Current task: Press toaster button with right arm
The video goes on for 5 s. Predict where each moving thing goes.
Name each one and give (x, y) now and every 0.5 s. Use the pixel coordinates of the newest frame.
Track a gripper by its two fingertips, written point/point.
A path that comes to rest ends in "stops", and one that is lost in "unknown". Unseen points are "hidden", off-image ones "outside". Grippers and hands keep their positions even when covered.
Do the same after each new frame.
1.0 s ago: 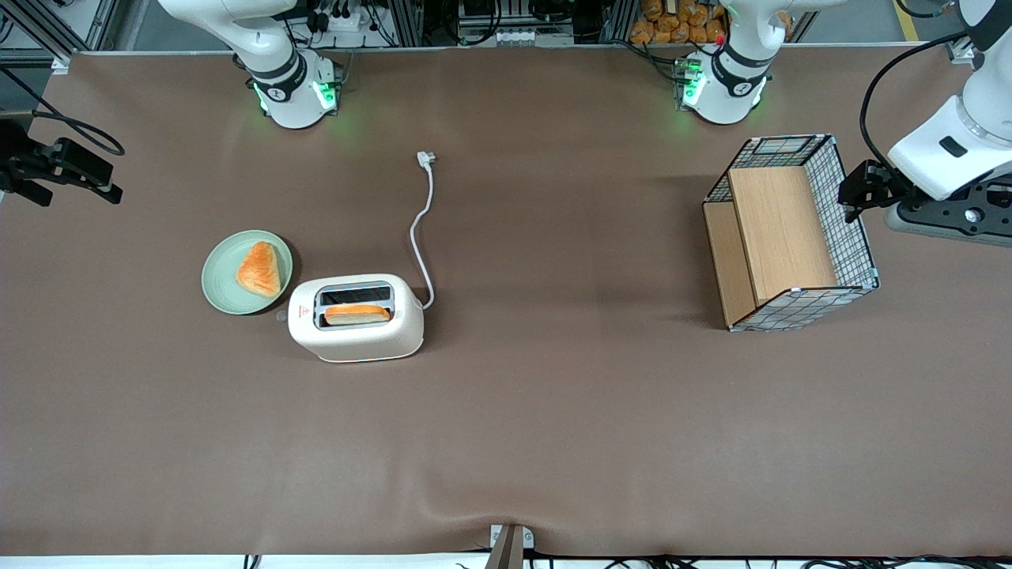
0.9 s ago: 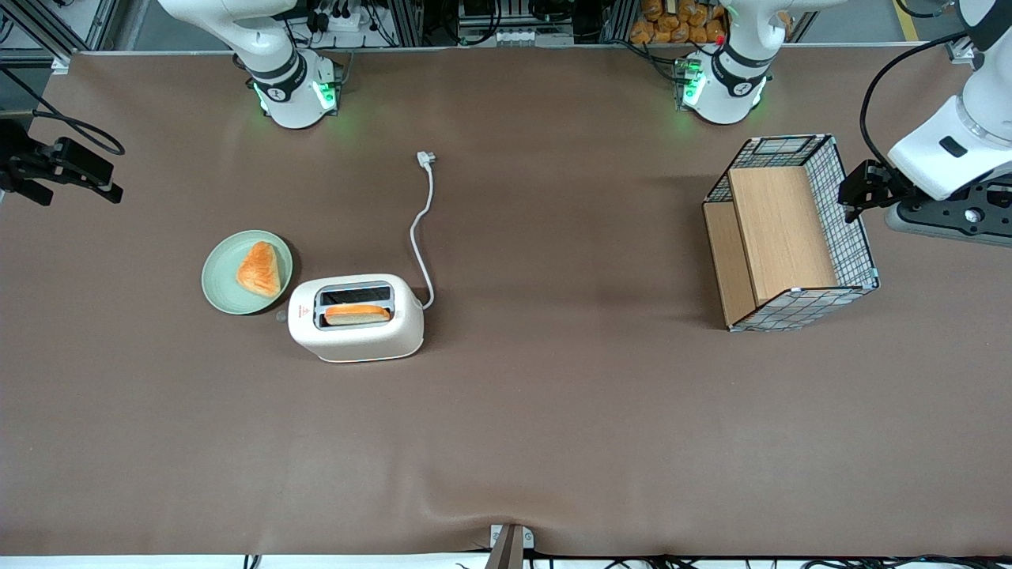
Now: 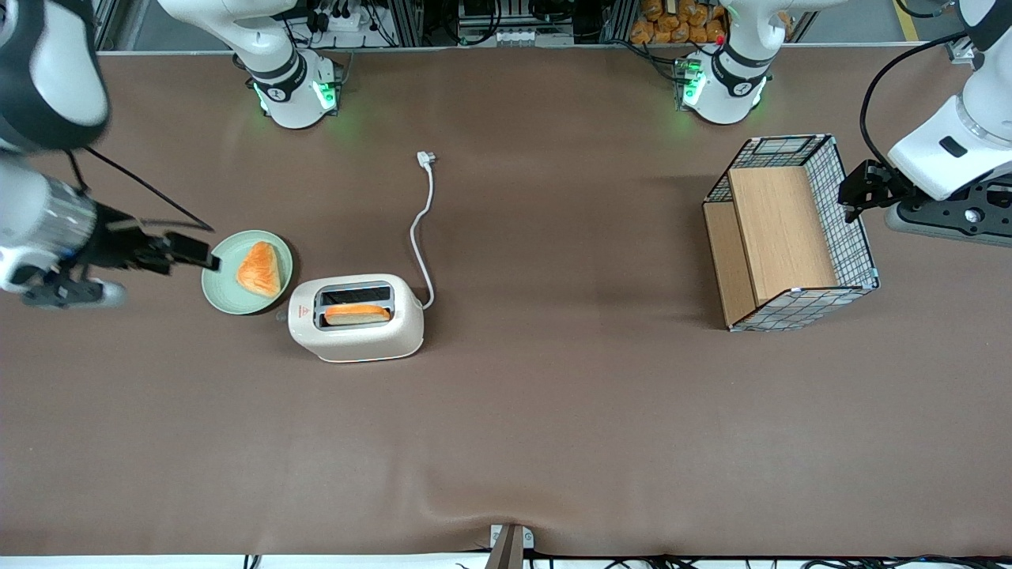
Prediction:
gripper: (170, 268)/(216, 264) (249, 311)/(260, 311) (276, 312)/(276, 312) (281, 312)/(281, 312) (286, 316)/(286, 316) (286, 318)/(286, 318) (290, 321)/(290, 321) (290, 321)/(291, 321) (291, 322)/(291, 322) (258, 323)/(267, 321) (172, 295)/(210, 289)

